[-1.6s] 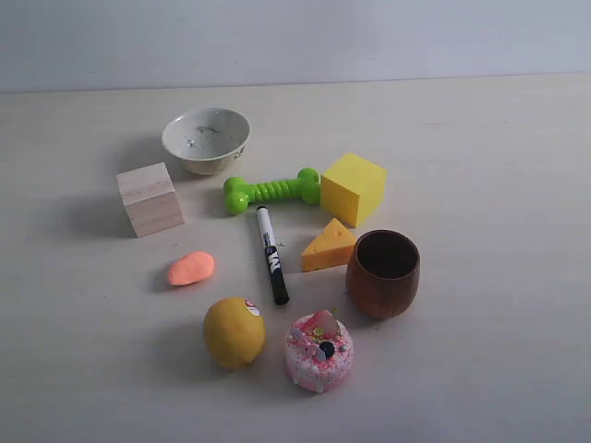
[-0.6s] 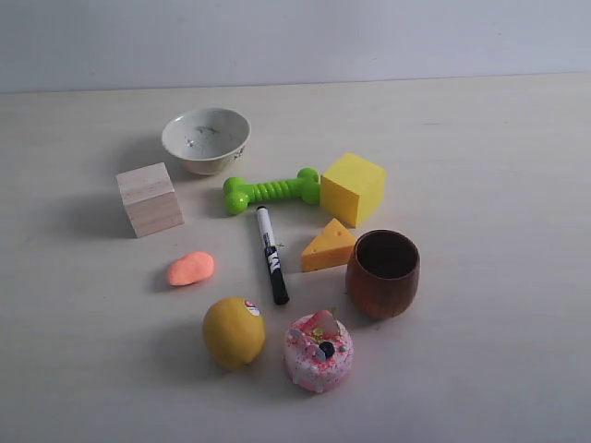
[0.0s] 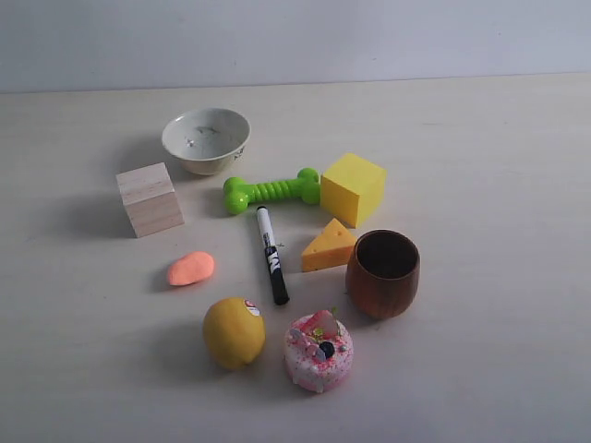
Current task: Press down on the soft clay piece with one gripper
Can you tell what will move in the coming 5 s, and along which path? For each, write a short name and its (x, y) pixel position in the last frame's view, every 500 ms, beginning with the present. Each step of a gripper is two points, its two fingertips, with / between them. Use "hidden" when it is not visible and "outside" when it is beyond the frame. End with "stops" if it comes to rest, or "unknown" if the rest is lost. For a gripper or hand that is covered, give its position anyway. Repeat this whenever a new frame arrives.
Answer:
robot's left gripper: outside (51, 4)/(51, 4) outside outside (122, 90)/(123, 90) (168, 178)/(169, 178) (180, 233)/(181, 233) (181, 243)/(182, 243) (185, 256)/(186, 256) (198, 253)/(198, 253) (200, 257)/(201, 257)

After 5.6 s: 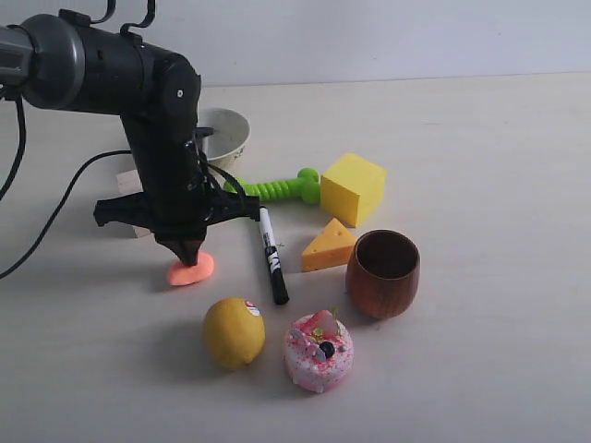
robot's left gripper: (195, 260)/(195, 260) (197, 272)/(198, 272) (195, 283)/(196, 283) (196, 284)/(197, 284) (193, 283)/(194, 283) (186, 274)/(206, 276) (182, 273)/(210, 275) (192, 267)/(193, 267) (196, 244)/(197, 244) (185, 218)/(186, 218) (121, 144)/(122, 144)

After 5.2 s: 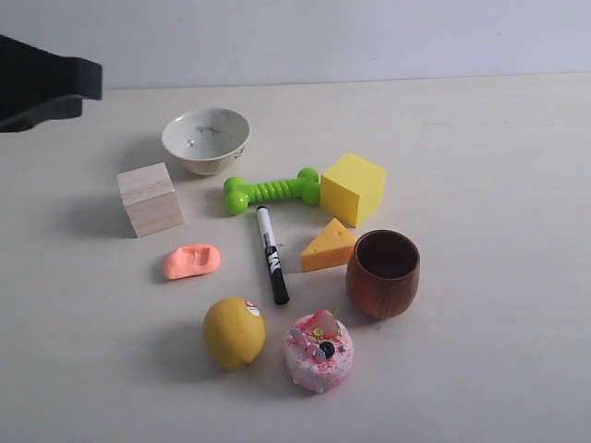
robot's left gripper: (60, 95)/(61, 95) outside outside outside outside outside outside stops

